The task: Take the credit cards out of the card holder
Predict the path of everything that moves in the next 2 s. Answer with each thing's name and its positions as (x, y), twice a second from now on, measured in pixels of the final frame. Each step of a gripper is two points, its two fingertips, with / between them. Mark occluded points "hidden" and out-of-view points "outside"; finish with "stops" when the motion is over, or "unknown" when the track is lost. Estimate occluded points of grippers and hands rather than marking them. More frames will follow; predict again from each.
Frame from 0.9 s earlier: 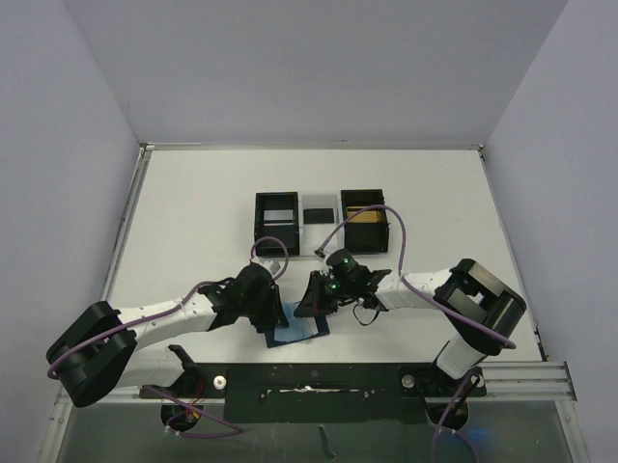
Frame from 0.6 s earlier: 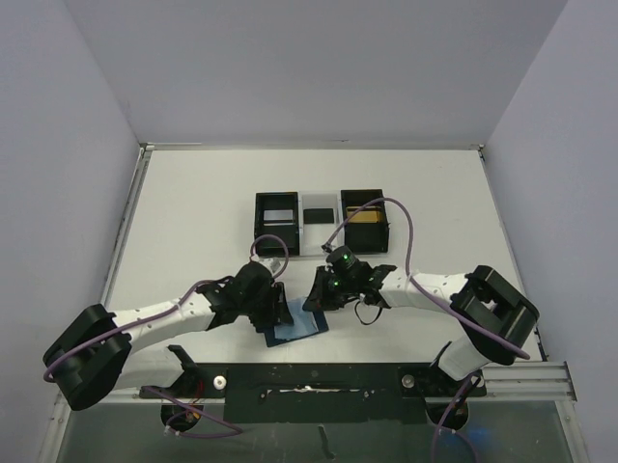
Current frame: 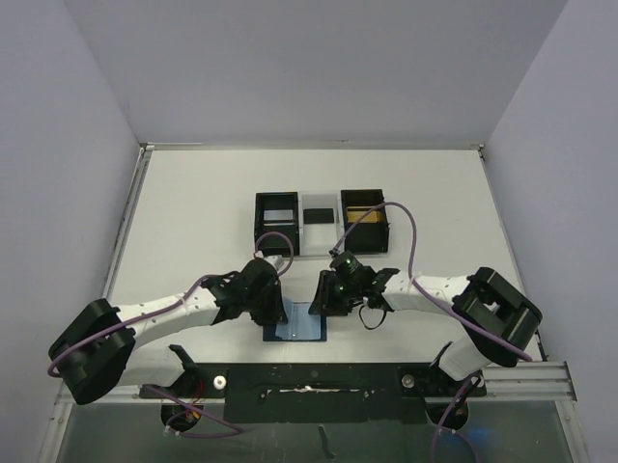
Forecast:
left gripper: (287, 320)/(274, 324) (287, 323)/(274, 327) (288, 323)/(275, 327) (279, 288)/(262, 297) (216, 231)/(196, 246)
right gripper: (310, 311)/(320, 313) (299, 312)/(307, 314) (299, 313)/(308, 315) (343, 272)/(367, 280) (384, 239)/(407, 247)

